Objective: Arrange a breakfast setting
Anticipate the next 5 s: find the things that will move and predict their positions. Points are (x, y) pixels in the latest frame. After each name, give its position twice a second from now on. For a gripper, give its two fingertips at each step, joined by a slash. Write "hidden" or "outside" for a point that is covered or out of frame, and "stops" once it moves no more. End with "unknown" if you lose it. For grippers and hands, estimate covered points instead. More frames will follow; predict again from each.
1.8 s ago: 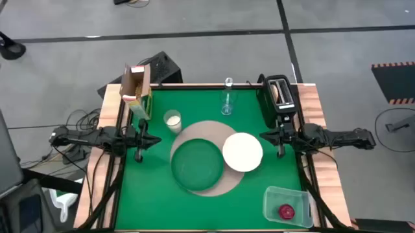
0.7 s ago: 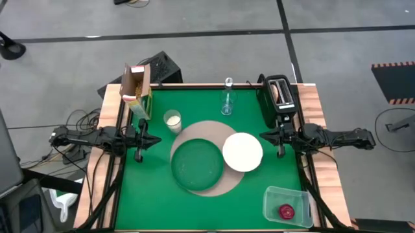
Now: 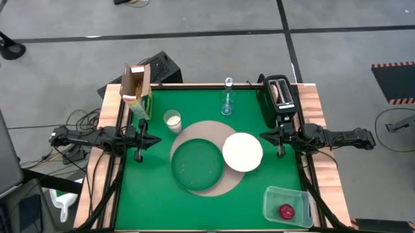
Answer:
robot's left gripper: (162, 140)/(162, 140) (162, 140)/(162, 140) (160, 135)/(160, 135) (161, 134)/(161, 134) (163, 122)/(163, 122) (169, 113)/(169, 113) (155, 95)/(161, 103) (145, 95)/(154, 102) (141, 95)/(150, 102) (137, 89)/(146, 97) (137, 91)/(145, 98)
robot's right gripper: (259, 136)/(259, 134) (259, 136)/(259, 134) (259, 136)/(259, 134) (260, 135)/(260, 133) (263, 134)/(263, 133) (265, 131)/(265, 129) (269, 127)/(269, 125) (261, 131)/(261, 129) (262, 135)/(261, 133) (262, 134)/(262, 132) (260, 129)/(260, 127)

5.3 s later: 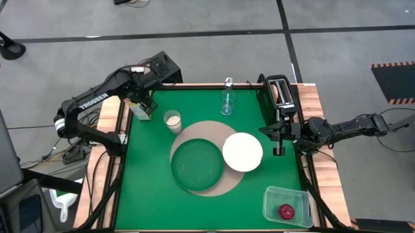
colorful cereal box: (138, 93) (139, 94) (140, 94) (141, 94) (147, 89) (149, 88) (151, 90) (150, 95) (147, 98) stops
robot's left gripper: (137, 95)/(145, 103) (137, 100)/(144, 107) (139, 103)/(140, 104) (139, 102)/(139, 102) (140, 93)/(140, 93) (144, 83)/(144, 83) (146, 90)/(146, 90) (144, 94)/(144, 94) (142, 90)/(142, 90) (147, 101)/(147, 101) (149, 103)/(151, 105)

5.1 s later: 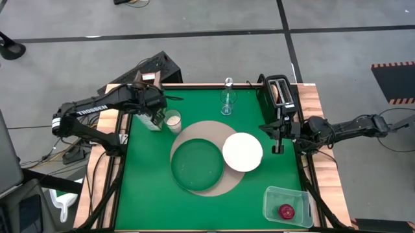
colorful cereal box: (149, 100) (149, 101) (147, 102) (147, 102) (147, 102) (147, 102) (149, 96) (153, 87) (164, 82) (183, 85) (197, 91)
robot's left gripper: (149, 103)/(152, 106) (149, 98)/(155, 105) (148, 93)/(156, 99) (149, 88)/(156, 94) (153, 89)/(160, 95) (152, 93)/(158, 100) (153, 97)/(153, 98) (151, 89)/(151, 89) (156, 83)/(156, 83) (171, 87)/(171, 87) (184, 96)/(184, 96)
robot's right gripper: (260, 127)/(260, 125) (260, 127)/(260, 125) (260, 127)/(260, 125) (260, 127)/(260, 125) (260, 127)/(260, 125) (260, 127)/(260, 125) (260, 127)/(260, 125) (260, 127)/(260, 125) (261, 127)/(261, 124) (257, 126)/(257, 119) (250, 121)/(254, 106)

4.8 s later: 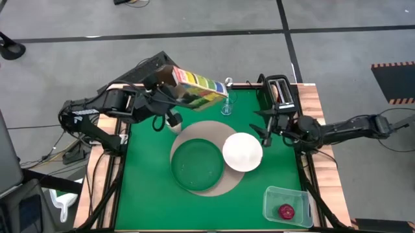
colorful cereal box: (193, 88) (204, 96) (212, 101) (213, 103) (213, 105) (217, 105) (225, 107) (228, 109) (233, 110) (249, 113) (267, 116)
robot's left gripper: (180, 92)/(180, 92) (187, 100)/(187, 100) (195, 103)/(195, 103) (197, 106)/(197, 106) (196, 105)/(196, 105) (199, 105)/(199, 105) (206, 109)/(206, 109) (210, 112)/(210, 112) (205, 109)/(207, 117) (195, 118)/(197, 128) (191, 126)/(194, 136)
robot's right gripper: (249, 123)/(253, 110) (247, 122)/(251, 107) (239, 125)/(243, 109) (233, 125)/(237, 109) (234, 132)/(235, 114) (236, 131)/(237, 113) (239, 125)/(241, 107) (239, 124)/(240, 110) (247, 123)/(248, 110) (268, 126)/(267, 113) (285, 127)/(283, 116)

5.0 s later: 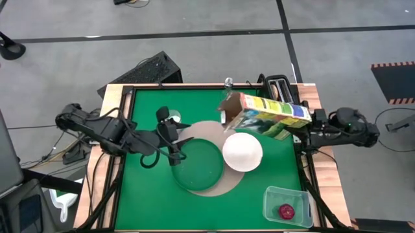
colorful cereal box: (267, 116) (276, 123) (279, 130) (279, 133) (279, 135) (276, 137) (275, 137) (276, 138) (277, 136) (282, 133) (282, 133)
robot's right gripper: (285, 127)/(283, 116) (299, 128)/(296, 116) (301, 135)/(297, 124) (301, 139)/(298, 130) (301, 139)/(298, 130) (299, 139)/(296, 130) (297, 140)/(295, 131) (299, 137)/(297, 128) (298, 134)/(297, 130) (303, 132)/(302, 128) (302, 132)/(301, 128)

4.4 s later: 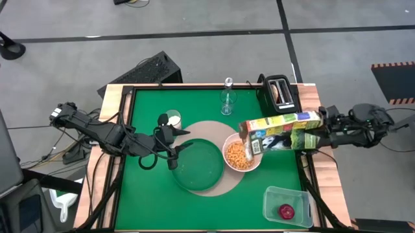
colorful cereal box: (282, 133) (282, 133) (281, 133) (281, 133) (281, 132) (281, 132) (281, 131) (281, 131) (280, 132) (275, 134) (272, 137)
robot's left gripper: (190, 133)/(193, 142) (191, 133)/(193, 142) (199, 134)/(201, 143) (208, 135)/(210, 144) (234, 134)/(236, 142) (243, 133)/(245, 140) (248, 133)/(248, 133) (251, 130)/(251, 130) (251, 129)/(251, 129) (247, 132)/(247, 132) (242, 133)/(242, 133)
robot's right gripper: (303, 131)/(302, 128) (302, 132)/(301, 128) (302, 132)/(301, 128) (303, 131)/(301, 128) (303, 131)/(301, 128) (303, 131)/(301, 127) (303, 131)/(301, 127) (300, 132)/(299, 128) (299, 135)/(297, 128) (292, 140)/(290, 133) (291, 142)/(291, 134)

